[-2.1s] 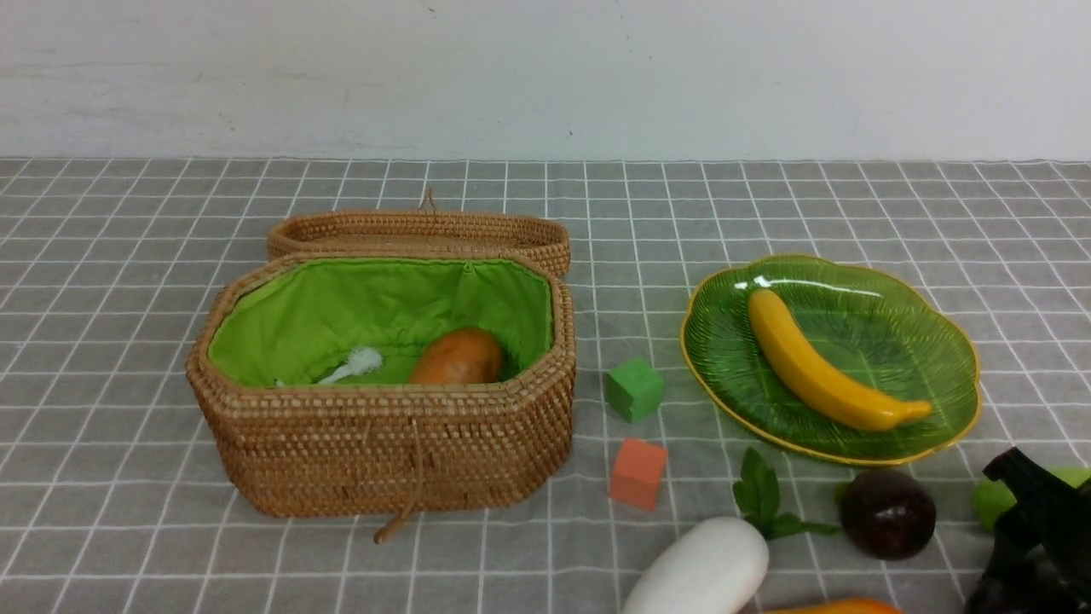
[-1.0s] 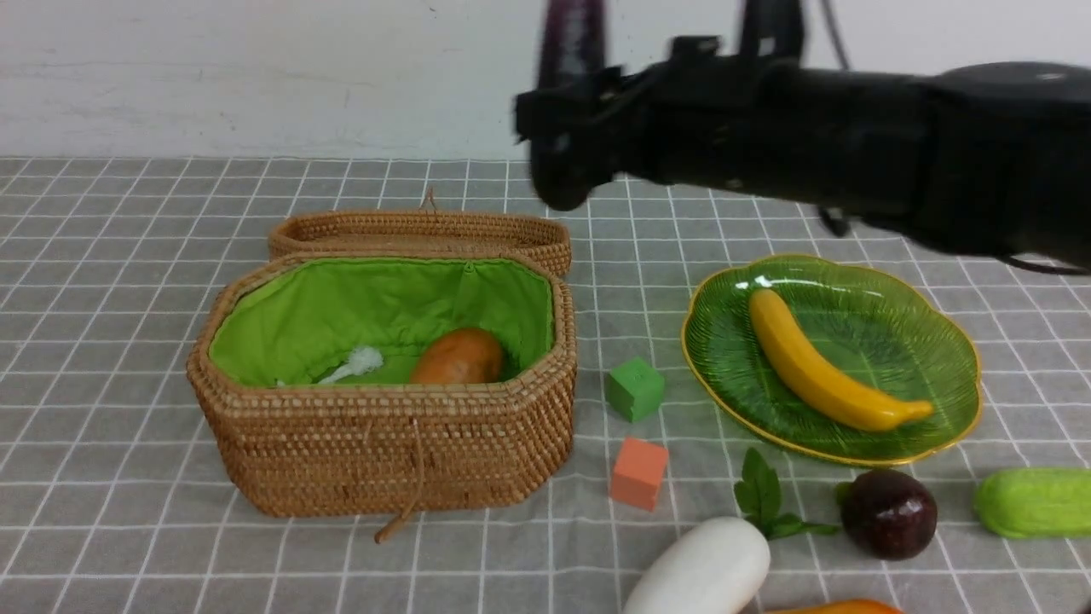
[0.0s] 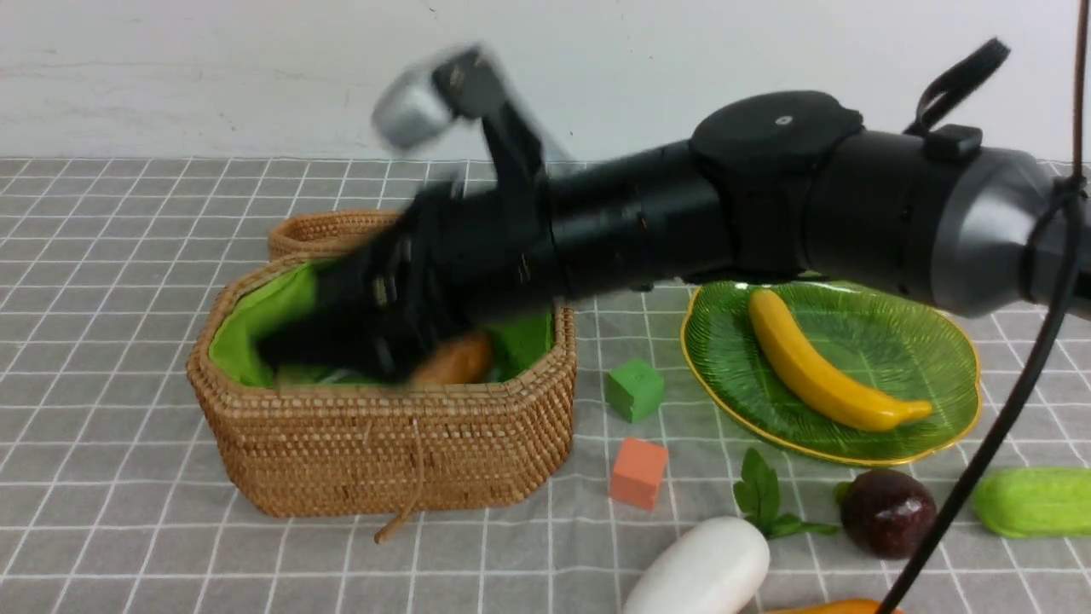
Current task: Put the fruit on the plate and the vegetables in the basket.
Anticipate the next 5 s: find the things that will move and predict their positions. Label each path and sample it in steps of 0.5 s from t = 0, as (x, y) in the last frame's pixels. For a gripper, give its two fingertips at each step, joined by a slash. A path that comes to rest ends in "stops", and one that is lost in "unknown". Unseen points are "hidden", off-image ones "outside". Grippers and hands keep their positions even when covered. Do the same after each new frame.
white radish with leaves: (702, 570) (702, 570) (702, 570) (706, 572) (685, 549) (563, 421) (441, 292) (367, 259) (365, 368) stops
orange mango: (842, 612) (842, 612) (842, 612) (847, 612) (852, 612) (857, 612) stops
robot's right gripper: (267, 352)/(317, 295) (672, 544)/(666, 459) (747, 591)/(720, 497) (709, 583)/(678, 491) outside/(685, 564) (609, 527)/(599, 450) (349, 141)/(404, 88) (311, 258)/(368, 207) (445, 408)/(464, 350) (987, 436)/(1074, 461) (1069, 444)/outside

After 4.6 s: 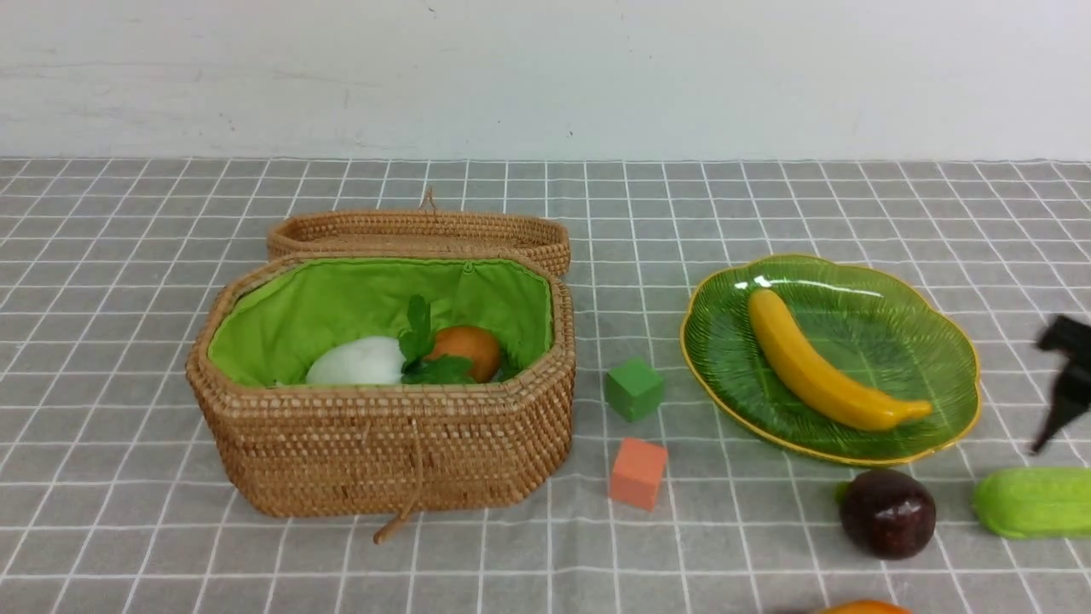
green cucumber: (1052, 503) (1052, 503) (1062, 520) (998, 211) (547, 105) (400, 219) hidden (384, 329) stops
dark purple round fruit: (888, 513) (888, 513) (888, 513) (888, 513) (888, 513) (888, 513) (888, 513) (888, 513) (888, 513) (888, 513) (868, 361)
robot's right gripper: (1032, 440)/outside (1066, 426)/outside (1045, 505)/(1088, 569) (1016, 208)/(1043, 271) (449, 71)/(512, 66) (315, 189)/(383, 153) (213, 306)/(275, 230) (696, 530)/(731, 443) (901, 494)/(985, 486) (845, 510)/(921, 511) (818, 372)/(887, 370)

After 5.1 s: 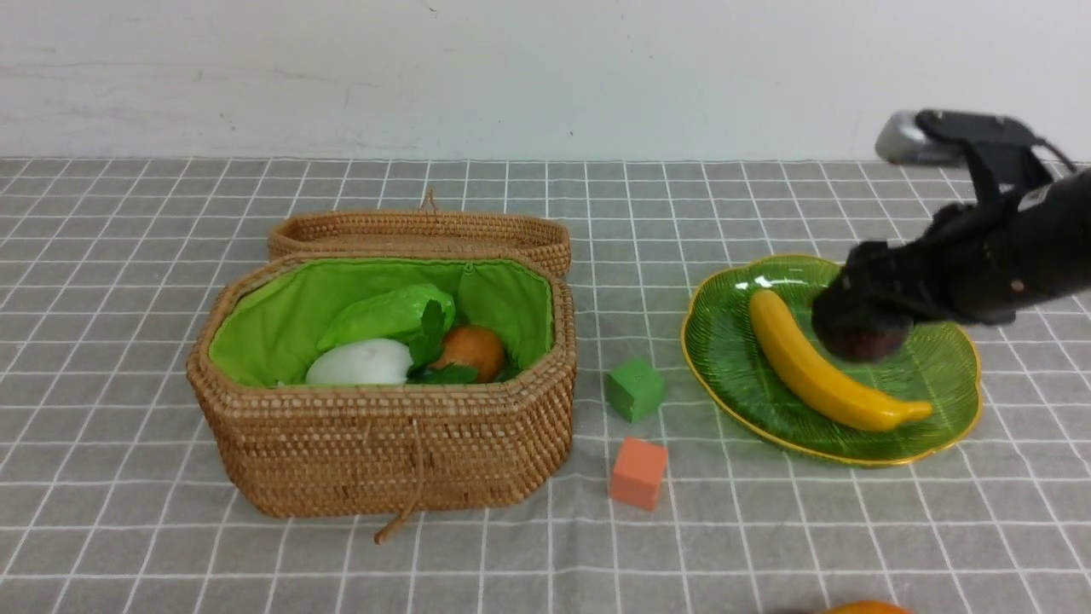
dark purple round fruit: (863, 322) (835, 297) (835, 311) (835, 326) (835, 326) (835, 326) (835, 326) hidden hidden (840, 324) (840, 324)
orange mango: (864, 612) (864, 612) (864, 612) (864, 612) (864, 612) hidden hidden hidden (794, 350) (777, 384) (777, 384)
robot's right gripper: (821, 305)/(891, 302) (802, 290)/(868, 286) (804, 282)/(879, 274) (871, 424)/(935, 396) outside outside/(858, 610) outside (783, 433)/(820, 363) (751, 385)/(816, 347) (862, 406)/(915, 382) outside

